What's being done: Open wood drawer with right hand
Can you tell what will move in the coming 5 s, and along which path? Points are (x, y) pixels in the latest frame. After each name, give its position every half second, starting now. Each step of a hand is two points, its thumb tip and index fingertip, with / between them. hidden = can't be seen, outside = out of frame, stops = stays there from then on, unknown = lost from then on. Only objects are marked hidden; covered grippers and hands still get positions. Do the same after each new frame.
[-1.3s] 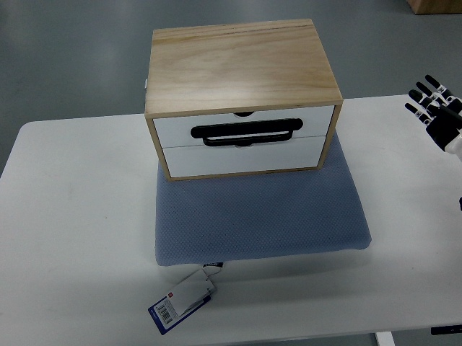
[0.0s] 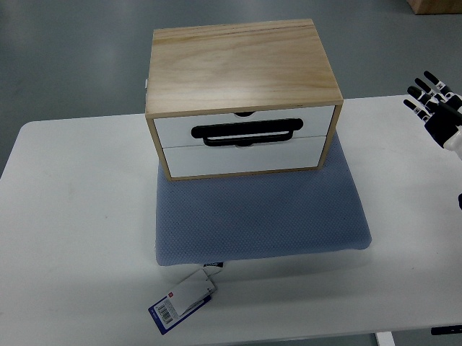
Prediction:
black and white robot hand: (428, 105)/(426, 73) (428, 105)/(425, 73) (439, 97)/(436, 64) (446, 58)/(444, 33) (412, 15)/(413, 5) (367, 13)/(356, 0) (326, 42)/(297, 1) (259, 87)/(221, 39) (235, 129)/(193, 87) (235, 150)/(196, 108) (242, 165)/(204, 124)

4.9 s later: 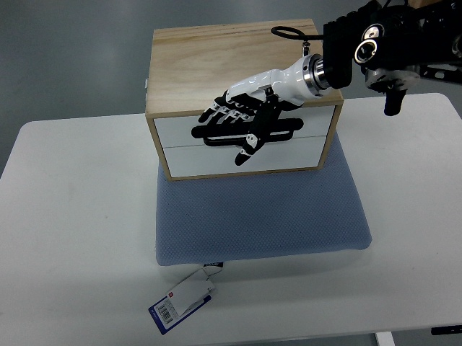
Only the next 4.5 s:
white-fronted wooden drawer with black handle: (245, 128) (245, 128) (245, 129) (246, 138) (248, 144) stops
black and white robot hand: (238, 163)/(200, 120) (255, 172)/(216, 133) (261, 172)/(222, 133) (266, 189)/(227, 148) (277, 200)/(235, 158) (284, 197)/(237, 157) (290, 195)/(240, 157) (320, 95)/(275, 64) (364, 12)/(332, 0) outside

